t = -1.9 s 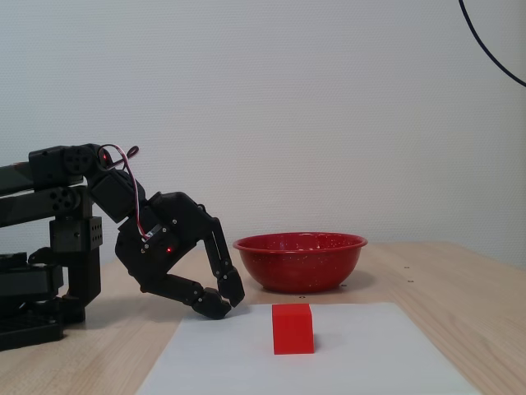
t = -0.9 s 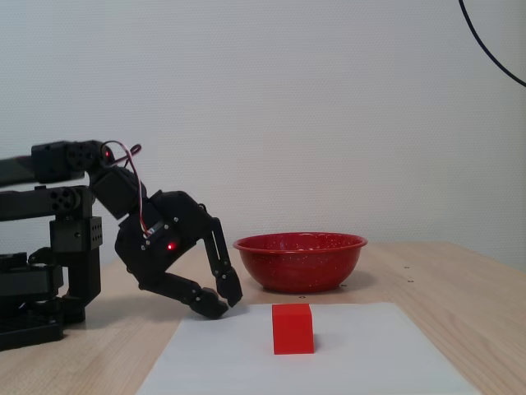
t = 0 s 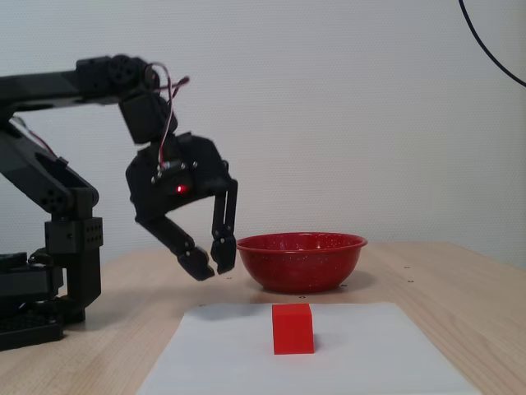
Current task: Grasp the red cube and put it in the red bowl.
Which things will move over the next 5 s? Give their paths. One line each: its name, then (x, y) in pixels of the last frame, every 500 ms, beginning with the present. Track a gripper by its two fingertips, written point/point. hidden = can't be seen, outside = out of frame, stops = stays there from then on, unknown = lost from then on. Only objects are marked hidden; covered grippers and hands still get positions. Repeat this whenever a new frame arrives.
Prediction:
red cube: (293, 329) (293, 329) (293, 329) (293, 329) (293, 329) (293, 329) (293, 326) (295, 313) (297, 299) (308, 263) (313, 231)
black robot gripper: (211, 276)/(221, 273) (228, 256)/(238, 254) (228, 258)/(253, 256) (232, 286)/(309, 274) (237, 309)/(345, 293) (243, 327)/(349, 314) (250, 339)/(350, 329) (260, 326)/(339, 320) (271, 314)/(327, 311) (287, 278)/(332, 272) (295, 247)/(334, 237)

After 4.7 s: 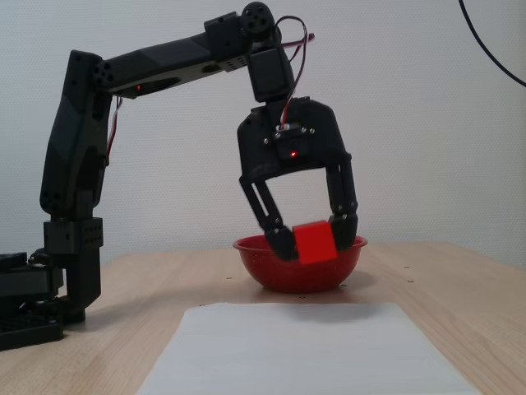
red cube: (315, 242) (311, 224) (307, 206) hidden hidden hidden hidden hidden hidden hidden hidden
black robot gripper: (295, 258)/(339, 249) (295, 240)/(331, 228) (295, 222)/(324, 207) (291, 217)/(319, 198) (295, 207)/(314, 196) (291, 214)/(301, 208) (275, 239)/(284, 231) (260, 263)/(268, 255) (247, 284)/(255, 276) (234, 304)/(243, 298) (230, 309)/(238, 303)

